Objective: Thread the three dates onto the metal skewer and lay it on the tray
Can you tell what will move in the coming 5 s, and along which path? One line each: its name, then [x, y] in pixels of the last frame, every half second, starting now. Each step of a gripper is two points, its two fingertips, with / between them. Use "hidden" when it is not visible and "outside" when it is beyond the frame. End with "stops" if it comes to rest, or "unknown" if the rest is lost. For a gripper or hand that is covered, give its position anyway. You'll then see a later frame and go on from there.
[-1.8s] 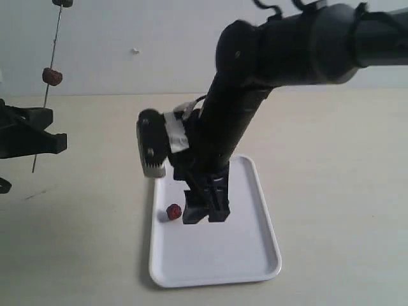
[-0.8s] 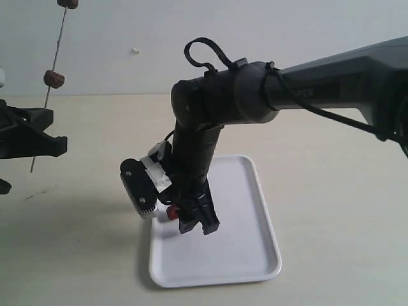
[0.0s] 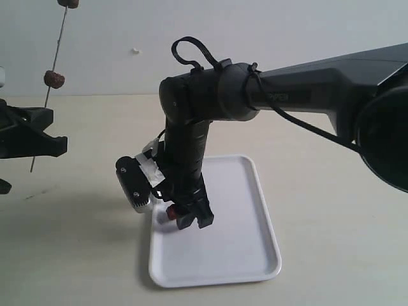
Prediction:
thin metal skewer: [51, 80] [51, 80] [51, 80] [51, 80] [51, 80] [51, 80] [57, 87] [72, 104] [110, 145] [131, 138] [153, 132]
dark red date: [68, 2] [68, 2] [68, 2] [68, 2] [68, 2] [68, 2] [77, 12] [98, 34] [142, 78] [163, 72] [184, 65]
dark red date: [54, 80] [54, 80] [54, 80] [54, 80] [54, 80] [54, 80] [58, 90] [72, 109] [112, 147] [132, 141] [153, 135]
robot's left gripper: [50, 115]/[52, 115] [50, 115]/[52, 115] [50, 115]/[52, 115] [50, 115]/[52, 115] [50, 115]/[52, 115] [50, 115]/[52, 115] [53, 116]/[54, 116] [64, 141]/[66, 142] [99, 180]/[101, 181] [135, 172]/[136, 172] [152, 167]/[153, 167]
robot's right gripper: [183, 227]/[169, 200] [184, 231]/[170, 206] [182, 230]/[171, 209] [180, 227]/[172, 210] [180, 226]/[172, 211] [179, 226]/[173, 212] [186, 189]/[190, 176] [181, 98]/[192, 104] [192, 27]/[197, 41] [207, 21]/[210, 36] [205, 18]/[209, 33]

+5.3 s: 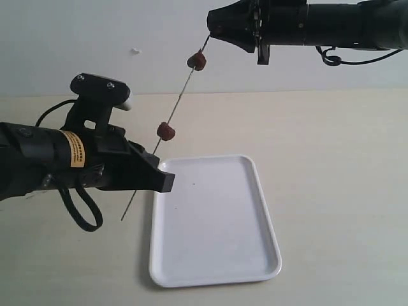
thin metal skewer: [166, 128] [169, 122] [168, 123] [167, 124] [167, 125] [168, 124] [168, 123] [169, 119] [173, 111] [175, 95] [174, 90]
dark red date: [217, 30] [217, 30] [217, 28] [217, 27] [217, 28] [215, 31] [210, 32] [201, 39] [196, 46] [195, 50] [193, 52]
dark red date: [196, 61] [198, 54] [198, 56] [198, 58] [198, 58] [199, 57] [197, 55] [193, 52] [193, 51] [192, 55] [189, 55]
dark red date: [166, 131] [168, 126] [168, 128] [167, 129] [167, 130] [168, 129] [168, 127] [169, 124] [173, 116] [174, 101] [174, 95]
robot's left gripper: [154, 166]/[155, 166] [158, 160]/[159, 161] [158, 160]/[159, 161] [156, 162]/[158, 162] [156, 163]/[157, 163] [156, 162]/[157, 163] [156, 162]/[157, 163] [161, 155]/[162, 155] [163, 148]/[164, 149] [164, 130]/[166, 131] [166, 123]/[167, 123]
robot's right gripper: [205, 17]/[209, 32] [205, 18]/[209, 32] [205, 13]/[208, 27] [206, 10]/[209, 24] [205, 16]/[209, 29] [203, 17]/[207, 30] [203, 24]/[207, 35] [193, 27]/[198, 39] [180, 37]/[186, 48] [179, 41]/[184, 51] [175, 38]/[186, 57]

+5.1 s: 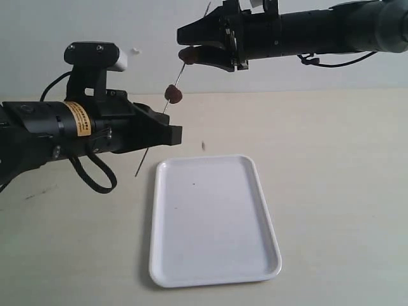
thin metal skewer: [174, 89] [172, 95] [171, 122] [171, 149] [170, 175] [172, 196] [173, 213] [170, 215] [162, 218] stops
dark red date: [193, 52] [195, 52] [198, 76] [202, 100] [205, 124] [205, 147] [204, 165] [200, 171] [199, 175] stops
dark red date: [188, 55] [187, 62] [190, 88] [192, 113] [194, 139] [195, 161] [194, 179] [191, 184] [187, 187] stops
dark red date: [173, 94] [171, 99] [172, 123] [173, 147] [173, 171] [175, 192] [176, 209] [174, 212] [166, 216] hidden [166, 216]
robot's left gripper: [165, 123]/[167, 123] [163, 128]/[165, 128] [163, 129]/[164, 130] [152, 149]/[153, 149] [161, 199]/[162, 199] [159, 224]/[161, 224] [165, 236]/[167, 237] [166, 235]/[168, 235] [154, 233]/[175, 240] [142, 195]/[162, 204] [120, 167]/[120, 167]
robot's right gripper: [175, 37]/[186, 57] [176, 37]/[187, 55] [190, 34]/[200, 51] [236, 21]/[245, 41] [238, 36]/[248, 54] [242, 55]/[249, 65] [246, 63]/[246, 63] [246, 63]/[246, 64] [246, 63]/[246, 64] [252, 54]/[252, 54] [314, 38]/[315, 38]

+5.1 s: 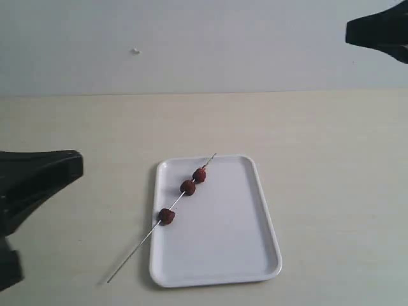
robot's left gripper: [84, 163]/[84, 164] outside outside outside outside outside outside outside outside outside outside
robot's right gripper: [344, 33]/[344, 33] outside outside outside outside outside stops

